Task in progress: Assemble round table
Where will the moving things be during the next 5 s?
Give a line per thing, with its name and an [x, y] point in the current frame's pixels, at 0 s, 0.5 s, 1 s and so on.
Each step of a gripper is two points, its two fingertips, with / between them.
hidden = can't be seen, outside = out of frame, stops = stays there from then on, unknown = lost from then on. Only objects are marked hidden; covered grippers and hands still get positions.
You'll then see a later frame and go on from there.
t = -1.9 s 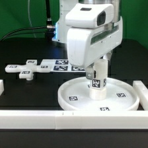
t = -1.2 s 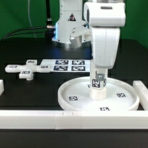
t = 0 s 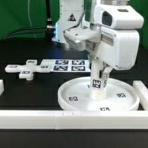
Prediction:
gripper: [103, 78]/[94, 71] [100, 78]/[95, 71] [97, 78]/[100, 72] [93, 77]/[103, 72] [92, 75]/[107, 73] [91, 74]/[108, 75] [93, 73]/[108, 76] [96, 72]/[108, 77] [99, 73]/[104, 78] [100, 71]/[108, 79] [95, 73]/[112, 79]

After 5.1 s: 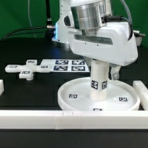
gripper: [95, 73]/[113, 79] [89, 75]/[116, 75] [88, 77]/[116, 74] [91, 78]/[115, 71] [94, 80]/[111, 71] [101, 80]/[107, 70] [103, 81]/[101, 70] [101, 81]/[96, 71] [99, 79]/[97, 72] [97, 78]/[103, 71] [92, 77]/[104, 72]

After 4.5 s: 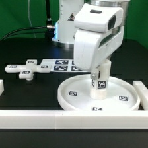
gripper: [97, 78]/[103, 71] [92, 77]/[104, 72] [90, 77]/[108, 73] [84, 68]/[108, 64] [75, 63]/[99, 58] [54, 58]/[75, 53] [43, 58]/[64, 53] [26, 60]/[47, 56] [23, 63]/[42, 59] [20, 64]/[39, 60] [17, 68]/[35, 63]

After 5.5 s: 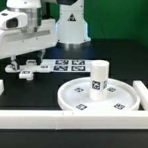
white cross-shaped table base: [29, 69] [29, 69] [29, 69] [28, 69] [34, 64] [52, 50] [71, 40] [82, 36] [88, 37] [93, 41] [97, 45]
gripper: [17, 69]/[36, 64] [17, 70]/[36, 65] [18, 72]/[36, 66] [20, 72]/[34, 68] [23, 70]/[35, 66] [52, 48]/[66, 45] [59, 44]/[74, 41] [78, 36]/[93, 32] [78, 40]/[93, 36] [89, 46]/[102, 42] [92, 47]/[105, 43]

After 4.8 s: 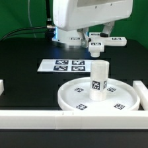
white cross-shaped table base: [96, 43] [99, 47] [99, 51] [100, 53] [100, 56] [101, 57] [101, 57] stops
gripper: [89, 46]/[102, 42] [92, 51]/[106, 46] [92, 54]/[105, 49] [94, 55]/[108, 50] [94, 57]/[107, 52] [94, 60]/[107, 56] [94, 61]/[107, 56] [94, 61]/[107, 56] [91, 60]/[111, 58] [92, 58]/[111, 59] [93, 58]/[109, 61]

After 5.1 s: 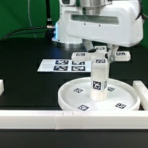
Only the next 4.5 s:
gripper: [94, 58]/[108, 61] [98, 57]/[104, 62] [101, 57]/[100, 63] [103, 56]/[98, 63] [104, 45]/[100, 53] [104, 43]/[109, 50] [102, 43]/[121, 47] [96, 46]/[124, 46] [97, 47]/[127, 44] [99, 51]/[124, 44]

